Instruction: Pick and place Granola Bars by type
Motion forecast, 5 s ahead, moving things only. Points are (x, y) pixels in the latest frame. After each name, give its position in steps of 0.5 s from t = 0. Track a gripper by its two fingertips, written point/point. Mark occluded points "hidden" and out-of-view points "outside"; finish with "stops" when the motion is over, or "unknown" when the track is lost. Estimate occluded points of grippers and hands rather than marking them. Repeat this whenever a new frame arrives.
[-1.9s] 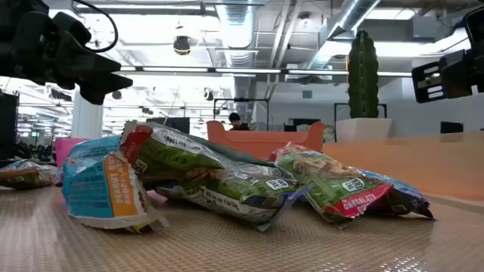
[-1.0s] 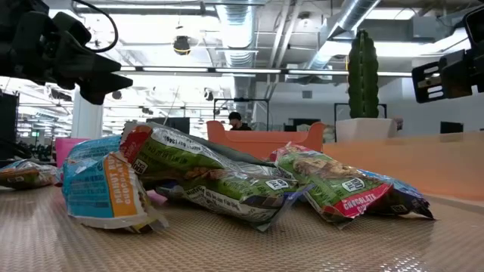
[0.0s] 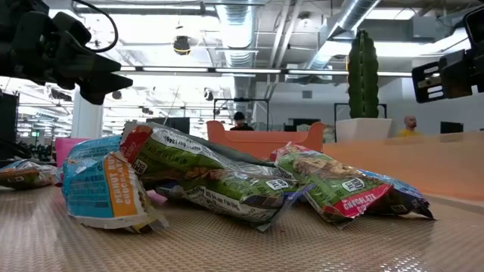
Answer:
robot's left gripper: (132, 86)/(121, 72) (132, 87)/(121, 74) (140, 93)/(133, 82) (168, 72)/(151, 63) (144, 76)/(100, 78) (132, 89)/(83, 93) (144, 144)/(99, 151) (140, 165)/(103, 173) (131, 167)/(109, 172) (138, 165)/(104, 172) (126, 124)/(81, 125)

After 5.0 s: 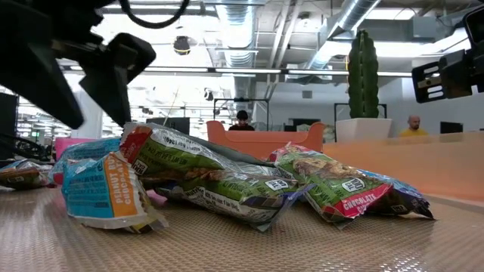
blue granola bar with red ends: (104, 159) (104, 159) (104, 159) (104, 159) (103, 157) (104, 155) (136, 115) (176, 64) (193, 39) (176, 51) (159, 63)
robot's left gripper: (126, 124)/(81, 125) (117, 134)/(75, 138) (106, 149)/(59, 157) (100, 154)/(71, 159) (91, 155)/(83, 157) (88, 155)/(88, 155) (107, 141)/(107, 141) (152, 67)/(152, 67) (183, 29)/(183, 29) (184, 37)/(184, 37) (158, 60)/(158, 60)

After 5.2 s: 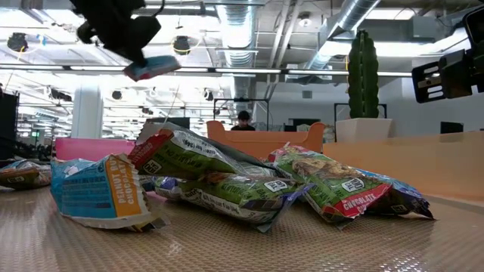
blue granola bar with red ends: (152, 68) (131, 100) (110, 132) hidden hidden hidden hidden hidden hidden hidden hidden
robot's left gripper: (143, 67)/(143, 67) (112, 81)/(112, 81) (103, 125)/(103, 125) (95, 147)/(95, 147) (95, 145)/(102, 145) (125, 118)/(131, 117) (146, 99)/(147, 99) (132, 95)/(126, 93) (101, 124)/(86, 125) (73, 132)/(47, 135) (61, 155)/(13, 163)

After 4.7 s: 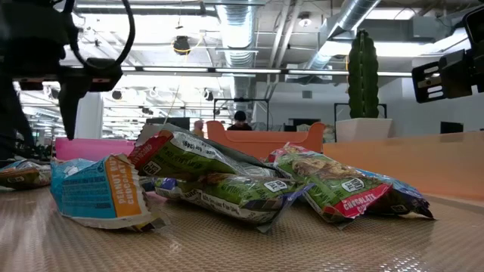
blue granola bar with orange ends: (25, 175) (25, 175) (24, 175) (24, 174) (38, 155) (95, 91) (164, 29) (187, 27) (210, 25) (281, 30) (349, 54)
robot's left gripper: (68, 141)/(31, 146) (56, 164)/(7, 171) (52, 177)/(16, 184) (41, 179)/(31, 181) (42, 175)/(38, 175) (103, 102)/(102, 102) (182, 18)/(182, 18) (191, 16)/(191, 16) (208, 29)/(209, 29) (283, 38)/(283, 38) (351, 63)/(351, 63)

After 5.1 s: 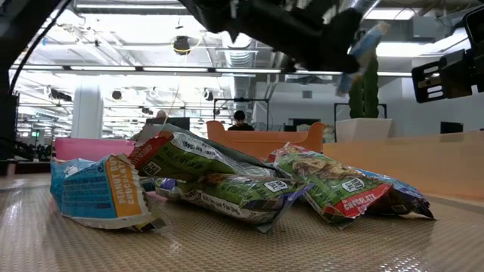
blue granola bar with orange ends: (362, 59) (361, 80) (361, 95) (366, 103) (374, 118) (377, 124) hidden hidden hidden hidden hidden
robot's left gripper: (359, 66)/(359, 66) (365, 85)/(365, 85) (358, 101)/(358, 101) (368, 125)/(368, 125) (370, 129)/(371, 129) (366, 130)/(374, 130) (366, 130)/(374, 129) (375, 120)/(383, 119) (318, 105)/(323, 104) (250, 100)/(249, 99) (178, 103)/(168, 102)

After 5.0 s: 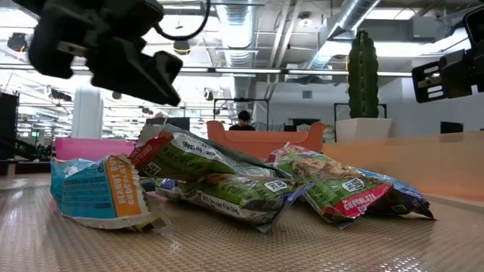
green granola bar with orange ends: hidden hidden hidden hidden hidden hidden hidden hidden hidden (114, 72) (219, 34)
robot's left gripper: (178, 103)/(168, 102) (103, 126)/(81, 126) (45, 122)/(12, 121) (6, 138)/outside (2, 148)/outside outside outside outside outside (111, 59)/(111, 59) (229, 35)/(229, 35)

